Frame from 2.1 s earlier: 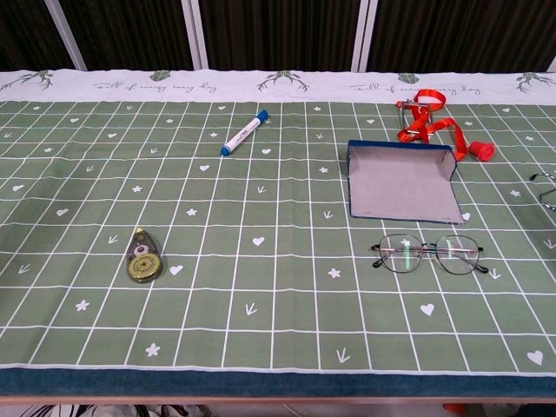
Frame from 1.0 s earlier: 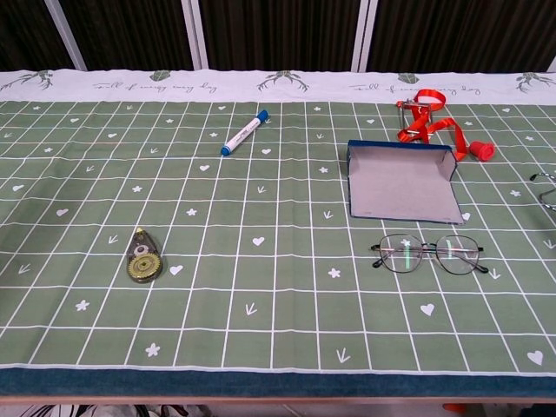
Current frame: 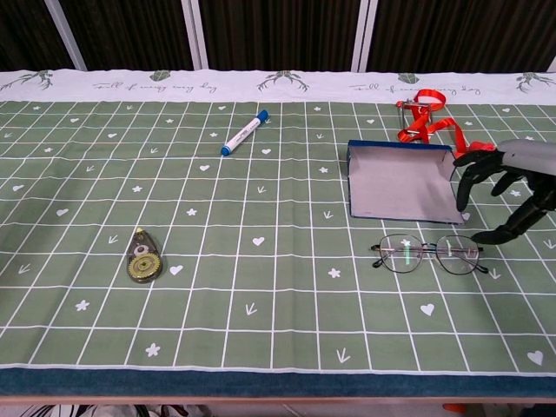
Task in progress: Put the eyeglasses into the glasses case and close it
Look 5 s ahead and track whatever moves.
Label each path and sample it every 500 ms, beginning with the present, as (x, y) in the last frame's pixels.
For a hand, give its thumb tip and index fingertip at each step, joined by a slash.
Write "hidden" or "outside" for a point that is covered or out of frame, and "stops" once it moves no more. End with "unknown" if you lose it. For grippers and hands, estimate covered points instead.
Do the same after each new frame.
black wire-frame eyeglasses: (429, 254) (429, 254) (429, 254) (429, 251) (428, 248) (428, 246) (428, 244) (428, 242) (424, 233) (420, 197) (418, 173)
black and silver robot hand: (473, 238)/(460, 209) (438, 243)/(433, 222) (424, 248)/(425, 234) (423, 243)/(425, 233) (423, 240)/(426, 232) (423, 237)/(426, 232) (423, 237)/(426, 232) (423, 235)/(425, 231) (421, 226)/(420, 223) (417, 190)/(416, 187) (414, 165)/(414, 163)

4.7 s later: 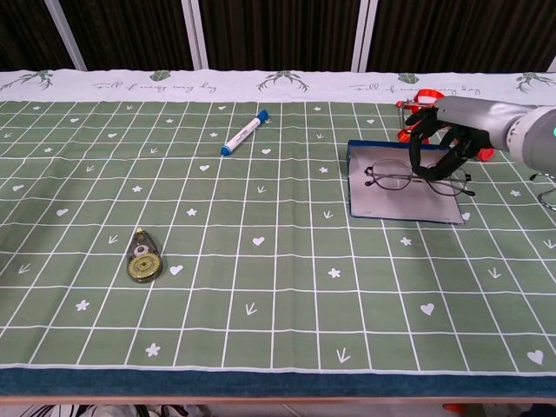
black wire-frame eyeglasses: (419, 178) (417, 169) (414, 162) (407, 164) (399, 163) (396, 161) (397, 167) (399, 172) stops
black and silver robot hand: (415, 170)/(415, 168) (413, 162)/(413, 159) (411, 155)/(411, 153) (403, 158)/(403, 155) (395, 158)/(394, 155) (392, 156)/(391, 153) (398, 160)/(395, 150) (405, 161)/(396, 134) (426, 155)/(406, 133) (428, 184)/(403, 173) (425, 188)/(400, 179)

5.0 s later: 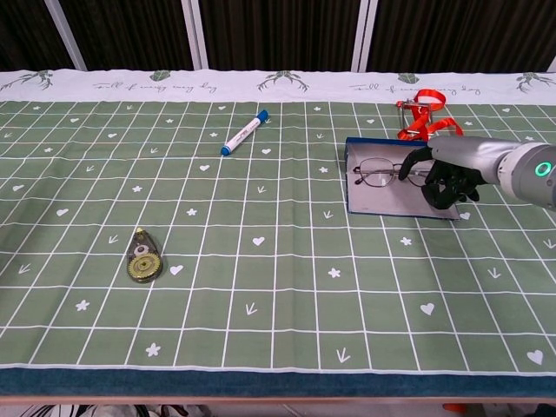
black wire-frame eyeglasses: (399, 172) (403, 170) (401, 162) (402, 159) stops
blue folding glasses case: (400, 178) (400, 178) (400, 178) (401, 177) (401, 176) (401, 176) (401, 176) (401, 176) (401, 176) (402, 175) (403, 165)
black and silver robot hand: (425, 188)/(400, 179) (425, 182)/(402, 175) (421, 177)/(400, 164) (424, 169)/(403, 157) (429, 185)/(407, 145) (430, 211)/(406, 156) (422, 218)/(399, 169) (416, 218)/(394, 170) (415, 216)/(395, 170) (415, 212)/(397, 175) (415, 195)/(399, 179)

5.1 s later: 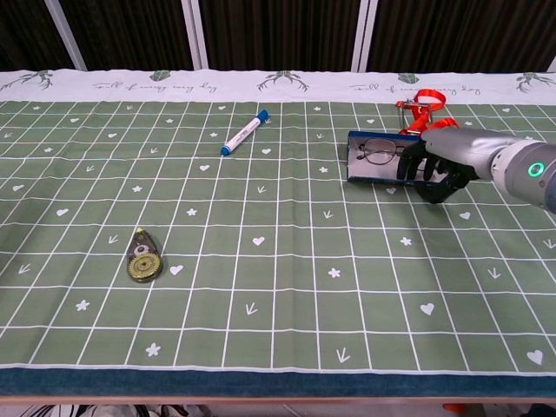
blue folding glasses case: (403, 160) (404, 161) (401, 165) (403, 162) (402, 165) (401, 166) (400, 167) (399, 168) (401, 171) (399, 177) (392, 173)
black and silver robot hand: (415, 185)/(400, 178) (416, 173)/(404, 168) (409, 197)/(398, 175) (411, 187)/(401, 174) (404, 179)/(399, 171) (400, 186)/(394, 175) (396, 182)/(393, 174) (393, 179)/(392, 172) (397, 173)/(396, 165) (397, 168)/(395, 158) (386, 157)/(384, 147)

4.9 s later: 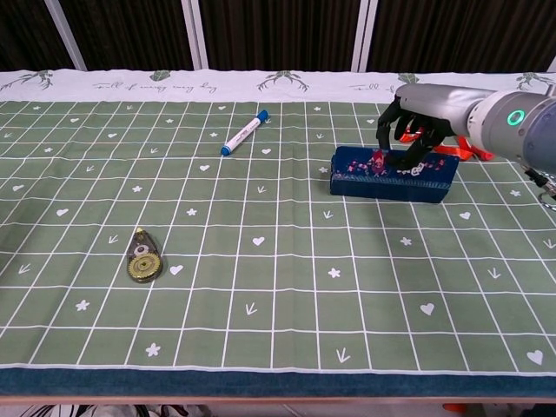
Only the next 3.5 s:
blue folding glasses case: (394, 175) (388, 168) (394, 162) (400, 159) (402, 164) stops
black and silver robot hand: (387, 160)/(385, 149) (383, 149)/(381, 139) (387, 142)/(387, 134) (394, 140)/(394, 131) (403, 146)/(390, 123) (426, 138)/(408, 80) (445, 132)/(422, 45) outside

